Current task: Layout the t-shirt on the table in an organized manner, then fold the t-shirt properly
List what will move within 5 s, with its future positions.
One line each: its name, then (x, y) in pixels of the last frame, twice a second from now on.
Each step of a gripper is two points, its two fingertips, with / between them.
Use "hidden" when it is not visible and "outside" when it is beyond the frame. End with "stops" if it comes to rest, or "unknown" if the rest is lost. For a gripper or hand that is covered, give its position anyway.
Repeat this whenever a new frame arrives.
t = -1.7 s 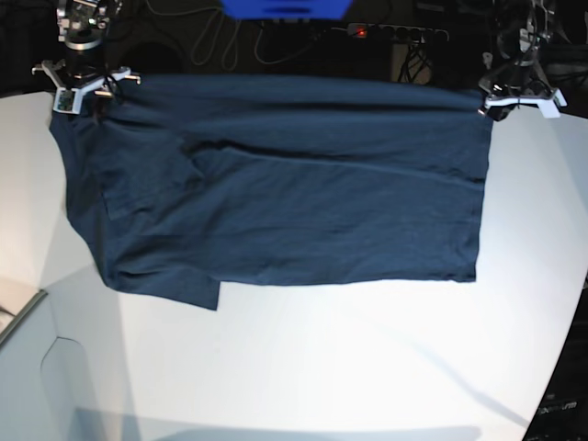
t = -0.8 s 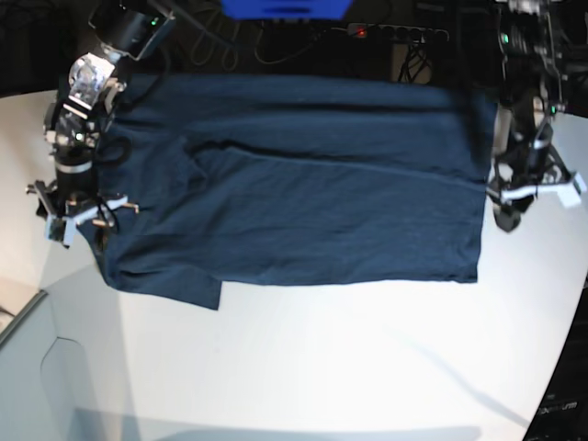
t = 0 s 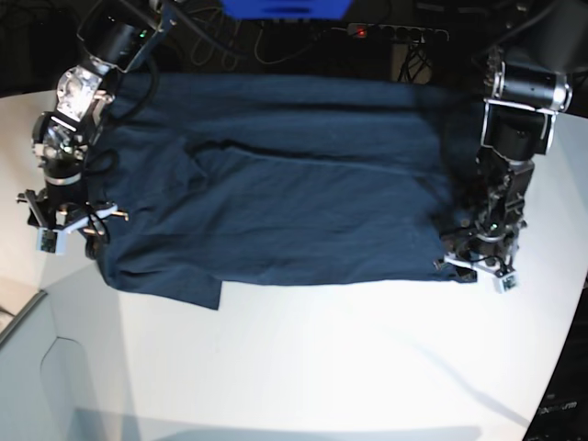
dark blue t-shirt: (272, 183) (272, 183) (272, 183) (273, 191) (271, 183) (265, 165) (263, 160) (264, 160) (265, 160) (269, 164) (274, 173)
robot's left gripper: (487, 264)/(465, 274) (478, 263)/(473, 265) (476, 263)/(474, 263) (468, 272)/(466, 273) (493, 268)/(491, 269) (495, 218)/(493, 219) (492, 201)/(491, 202) (484, 203)/(483, 203) (485, 207)/(483, 207) (487, 221)/(486, 221) (493, 267)/(492, 268)
robot's right gripper: (93, 256)/(64, 250) (106, 262)/(79, 257) (104, 261)/(81, 254) (90, 269)/(88, 269) (67, 269)/(66, 269) (64, 217)/(62, 216) (79, 197)/(62, 193) (119, 256)/(89, 257) (146, 272)/(121, 272) (161, 264)/(153, 265) (137, 323)/(136, 323)

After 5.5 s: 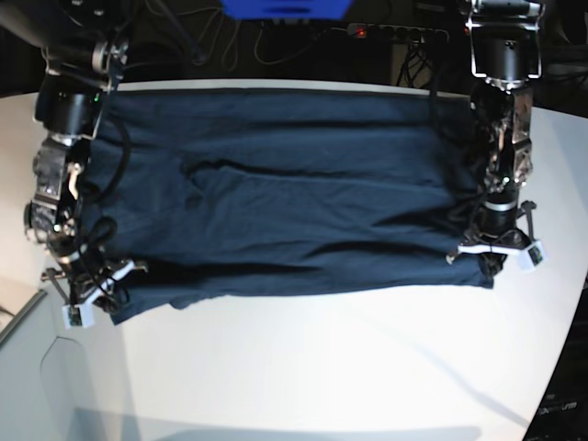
dark blue t-shirt: (281, 194) (269, 178) (266, 168) (269, 164) (265, 159) (265, 156) (261, 155) stops
robot's left gripper: (492, 273)/(491, 274) (489, 252)/(488, 253) (487, 242)/(486, 242) (479, 218)/(478, 219) (495, 217)/(494, 217) (494, 213)/(493, 214) (492, 203)/(491, 203) (487, 185)/(486, 186) (487, 185)/(486, 186) (487, 188)/(486, 188) (502, 168)/(474, 181)
robot's right gripper: (118, 311)/(116, 311) (111, 256)/(109, 257) (95, 191)/(93, 191) (101, 170)/(99, 170) (101, 161)/(99, 161) (93, 142)/(91, 142) (98, 135)/(96, 135) (100, 131)/(98, 131) (106, 121)/(104, 122) (114, 118)/(110, 118) (121, 129)/(92, 132)

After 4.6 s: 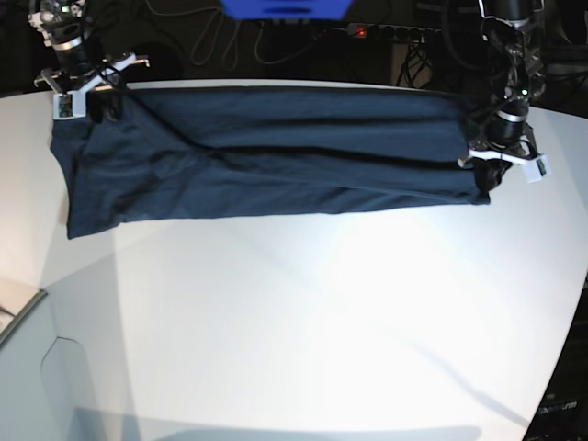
dark blue t-shirt: (259, 153) (260, 153) (259, 153) (274, 164) (253, 170) (231, 165) (224, 166) (222, 165) stops
robot's left gripper: (489, 186)/(485, 188) (500, 164)/(474, 176) (466, 164)/(458, 168) (482, 205)/(480, 206) (428, 230)/(425, 230) (297, 197)/(294, 196) (260, 204)/(257, 203) (256, 196)/(234, 187) (285, 228)/(253, 214) (468, 211)/(442, 217) (472, 208)/(447, 214)
robot's right gripper: (118, 117)/(102, 119) (121, 134)/(92, 137) (122, 137)/(93, 139) (131, 150)/(103, 151) (133, 162)/(105, 162) (131, 162)/(104, 162) (131, 161)/(103, 161) (118, 177)/(87, 178) (95, 157)/(62, 156) (163, 118)/(127, 123) (164, 107)/(135, 112)

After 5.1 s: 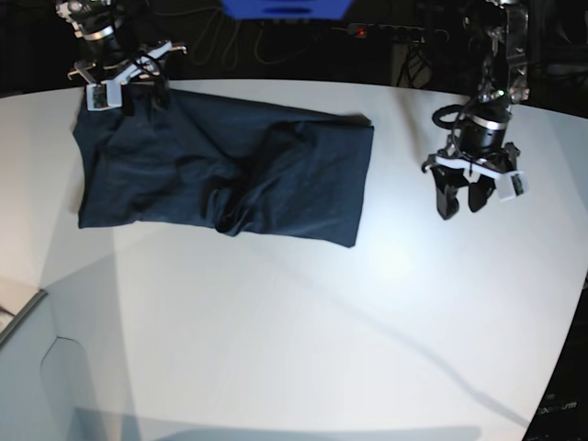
robot's left gripper: (472, 208)/(447, 214) (472, 209)/(447, 215) (473, 209)/(447, 215) (473, 208)/(448, 214) (474, 210)/(449, 216) (473, 210)/(448, 216) (457, 207)/(432, 214) (333, 184)/(305, 179) (218, 164)/(194, 145) (360, 216)/(332, 208) (501, 214)/(479, 221)
robot's right gripper: (164, 106)/(135, 111) (157, 107)/(150, 108) (133, 153)/(132, 153) (125, 192)/(124, 192) (131, 172)/(102, 176) (103, 176)/(70, 177) (102, 180)/(69, 181) (123, 171)/(91, 171) (120, 170)/(88, 171) (121, 174)/(89, 174) (132, 168)/(108, 169)

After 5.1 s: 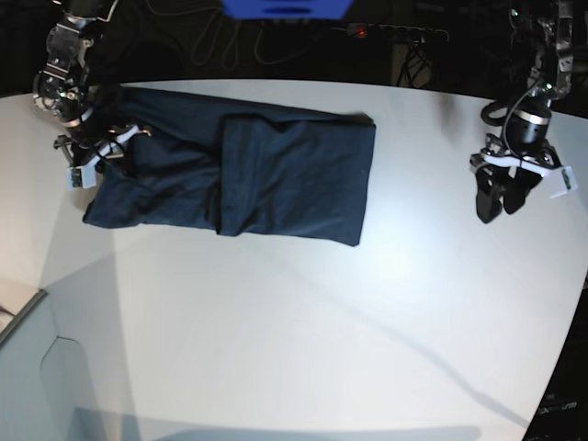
dark blue t-shirt: (230, 167) (232, 170) (254, 182) (309, 180) (315, 177) (318, 174) (318, 173) (318, 172) (318, 171) (320, 170) (324, 168)
robot's left gripper: (507, 211)/(485, 218) (531, 198)/(510, 207) (558, 182)/(539, 192) (540, 154)/(521, 166) (455, 152)/(434, 160) (478, 148)/(458, 158) (513, 148)/(495, 159) (514, 149)/(496, 160) (517, 148)/(499, 160) (531, 145)/(513, 158) (531, 147)/(513, 159)
robot's right gripper: (135, 169)/(120, 171) (121, 186)/(116, 187) (216, 208)/(211, 211) (319, 201)/(315, 205) (357, 189)/(353, 194) (362, 178)/(353, 192) (334, 204)/(305, 236) (318, 158)/(309, 168) (364, 111)/(359, 123) (306, 195)/(297, 205) (357, 119)/(351, 131)

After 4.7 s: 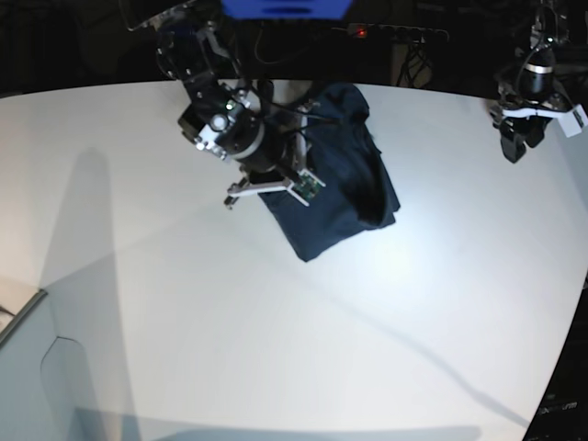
dark blue t-shirt: (321, 170) (326, 167) (332, 164) (332, 164) (332, 164) (324, 178) (295, 189) (249, 194) (209, 197) (196, 196) (194, 196)
robot's left gripper: (530, 145)/(513, 158) (532, 148)/(514, 161) (531, 146)/(514, 158) (530, 148)/(513, 161) (530, 148)/(513, 161) (530, 150)/(513, 163) (530, 159)/(513, 172) (498, 166)/(479, 178) (426, 188)/(403, 194) (393, 201)/(369, 205) (308, 211)/(285, 218)
robot's right gripper: (310, 174)/(301, 184) (372, 120)/(366, 132) (304, 205)/(286, 224) (314, 170)/(280, 204) (308, 177)/(278, 208) (288, 204)/(284, 208) (257, 220)/(252, 224) (198, 211)/(194, 214) (167, 206)/(149, 212) (151, 214)/(120, 224) (141, 208)/(108, 218)

